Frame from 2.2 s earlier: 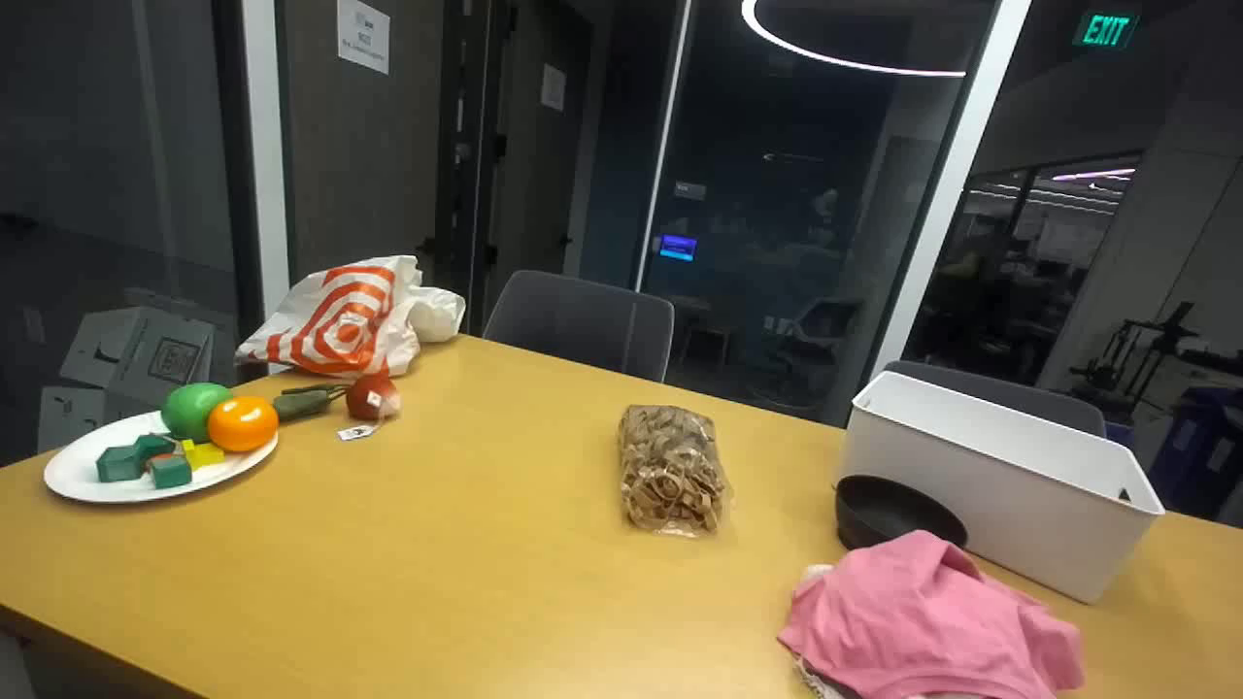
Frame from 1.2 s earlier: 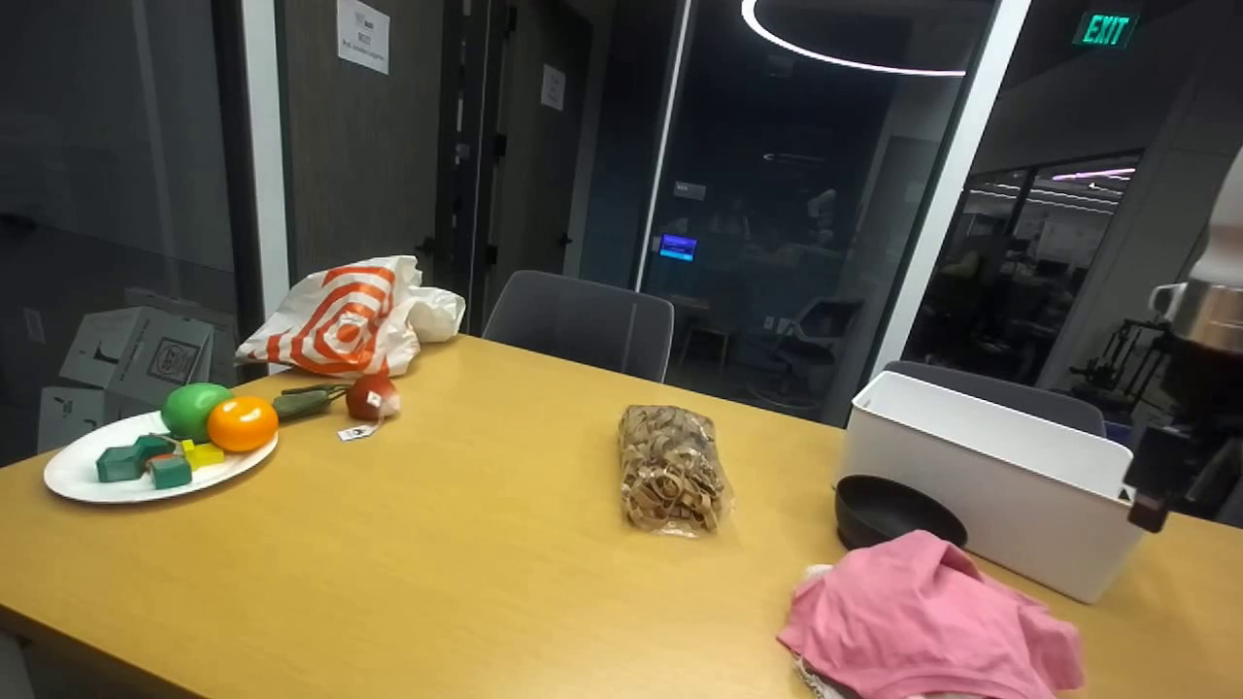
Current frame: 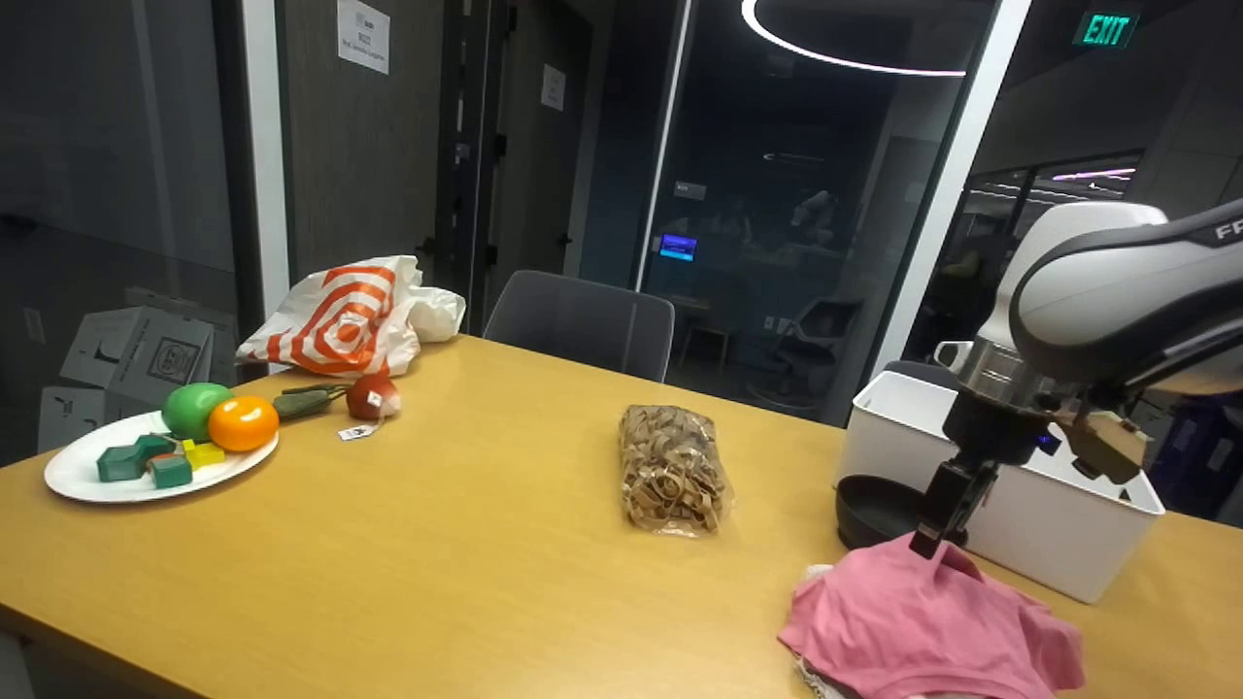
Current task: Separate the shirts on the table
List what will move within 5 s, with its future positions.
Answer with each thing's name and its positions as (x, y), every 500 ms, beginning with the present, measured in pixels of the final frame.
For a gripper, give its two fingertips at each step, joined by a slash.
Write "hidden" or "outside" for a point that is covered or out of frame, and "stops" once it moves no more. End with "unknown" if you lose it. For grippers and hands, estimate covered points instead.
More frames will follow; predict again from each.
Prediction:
pink shirt: (928, 623) (930, 622) (931, 620) (939, 606) (977, 562) (1075, 527) (1178, 563) (1205, 644) (1194, 667) (1189, 680) (1189, 680)
peach shirt: hidden hidden hidden (934, 651) (955, 626) (1032, 620) (1129, 650) (1173, 683) hidden hidden hidden
gripper: (950, 528)/(925, 553) (933, 541)/(911, 575) (926, 555)/(915, 576) (932, 567)/(931, 569) (974, 511)/(972, 513) (1082, 465)/(1079, 466) outside outside outside outside outside

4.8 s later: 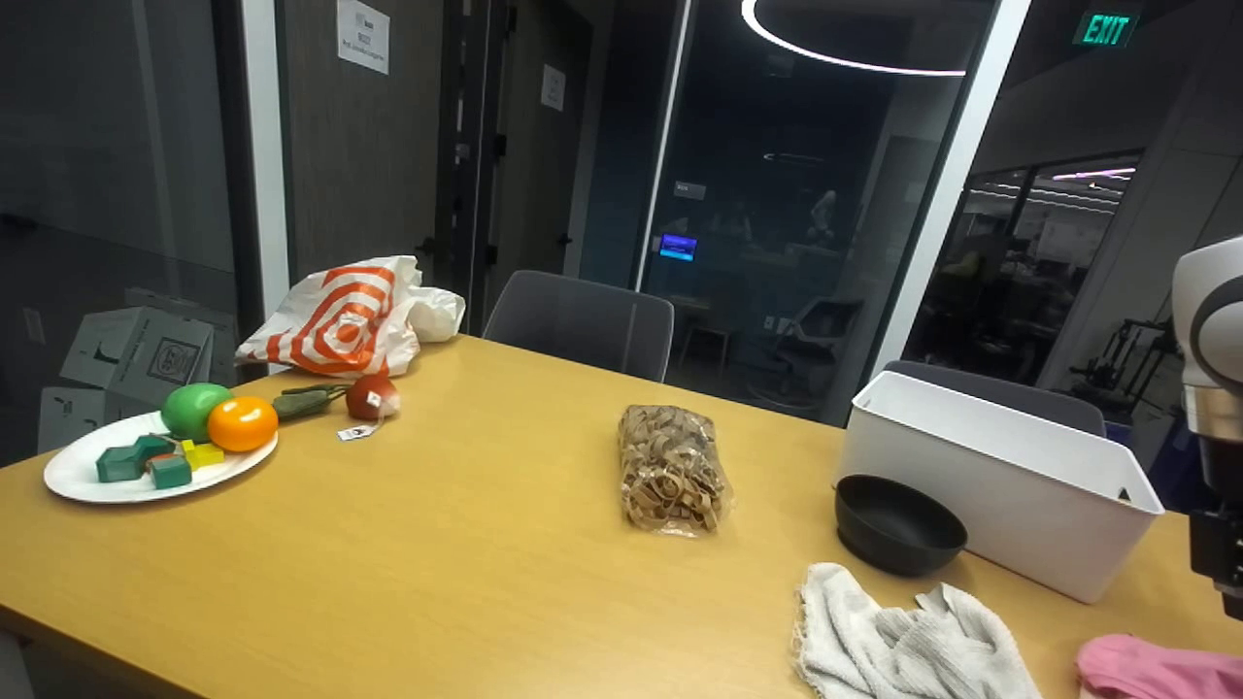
pink shirt: (1189, 680) (1189, 680) (1189, 680) (1192, 677) (1200, 666) (1215, 638) (1200, 599) (1119, 639) stops
gripper: outside outside outside outside outside outside outside (1220, 430)/(1214, 433) (1186, 439)/(1172, 450) (1171, 512)/(1142, 539) (1158, 568)/(1128, 598)

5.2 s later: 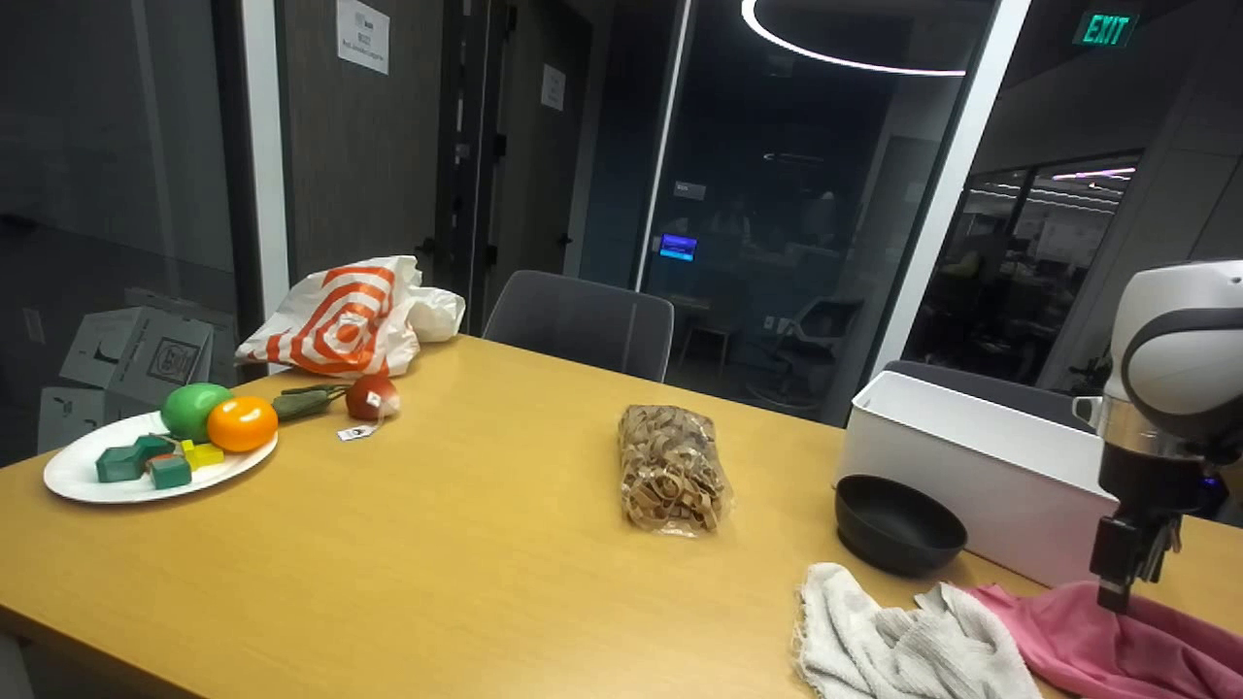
pink shirt: (1119, 645) (1119, 646) (1119, 647) (1119, 627) (1128, 584) (1119, 532) (1050, 506) (958, 507) (864, 518) (778, 542) (709, 606)
gripper: (1145, 579)/(1115, 610) (1132, 611)/(1102, 644) (1132, 639)/(1113, 659) (1133, 632)/(1130, 634) (1172, 574)/(1169, 575) (1160, 509)/(1158, 510) (1081, 465)/(1081, 468) (998, 470)/(999, 474) (891, 479)/(892, 483) (790, 497)/(790, 501) (730, 523)/(730, 534)

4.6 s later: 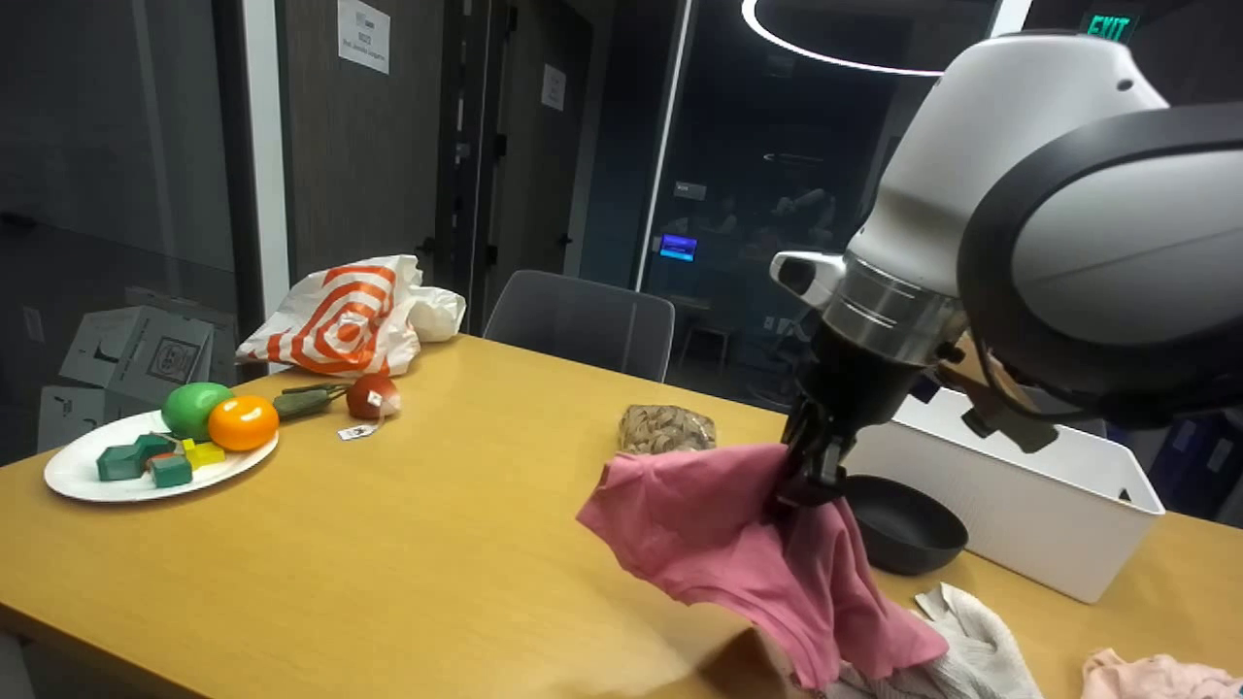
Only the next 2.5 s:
pink shirt: (761, 548) (696, 620) (682, 639) stops
gripper: (773, 506)/(773, 511) (728, 518)/(728, 537) (782, 460)/(778, 513) (959, 415)/(950, 467) (1185, 394)/(1176, 444) (1228, 370)/(1217, 402)

